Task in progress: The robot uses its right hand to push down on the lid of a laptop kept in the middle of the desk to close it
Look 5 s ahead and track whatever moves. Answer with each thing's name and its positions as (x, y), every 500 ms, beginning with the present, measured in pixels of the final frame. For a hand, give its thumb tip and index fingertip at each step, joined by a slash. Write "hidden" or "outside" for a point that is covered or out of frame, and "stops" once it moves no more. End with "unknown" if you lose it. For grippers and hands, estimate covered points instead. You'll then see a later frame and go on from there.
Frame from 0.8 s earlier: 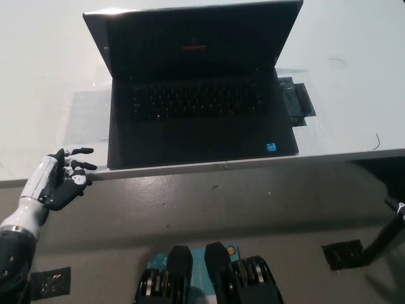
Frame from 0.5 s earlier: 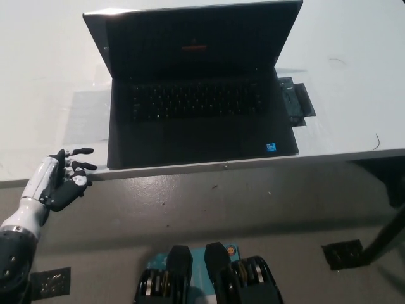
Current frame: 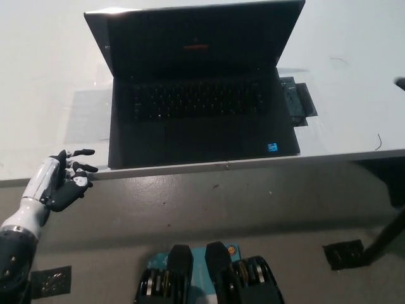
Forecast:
grey Dell laptop: (196, 85) (196, 85) (196, 85) (196, 85) (196, 85) (196, 91) (196, 108) (197, 117) stops
left robot hand: (80, 169)/(94, 152) (81, 170)/(97, 155) (83, 170)/(100, 157) (88, 168)/(105, 155) (91, 164)/(108, 151) (89, 160)/(107, 146) (86, 154)/(103, 139) (85, 150)/(102, 134) (85, 142)/(102, 127) stops
right robot hand: (396, 82)/(404, 29) (333, 23)/(364, 8) (277, 0)/(310, 0) (232, 14)/(256, 0) (221, 31)/(238, 0) (222, 50)/(237, 0) (218, 80)/(238, 12) (220, 109)/(247, 42) (220, 140)/(250, 89) (221, 146)/(252, 99) (258, 130)/(296, 74)

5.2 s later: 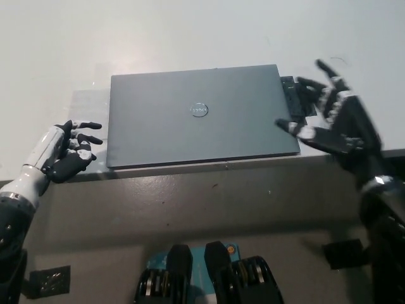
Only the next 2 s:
left robot hand: (85, 142)/(101, 126) (83, 144)/(100, 129) (82, 144)/(99, 132) (82, 150)/(99, 135) (83, 151)/(100, 136)
right robot hand: (276, 122)/(318, 61) (362, 174)/(390, 130) (378, 214)/(404, 181) (381, 213)/(404, 180) (383, 211)/(404, 179)

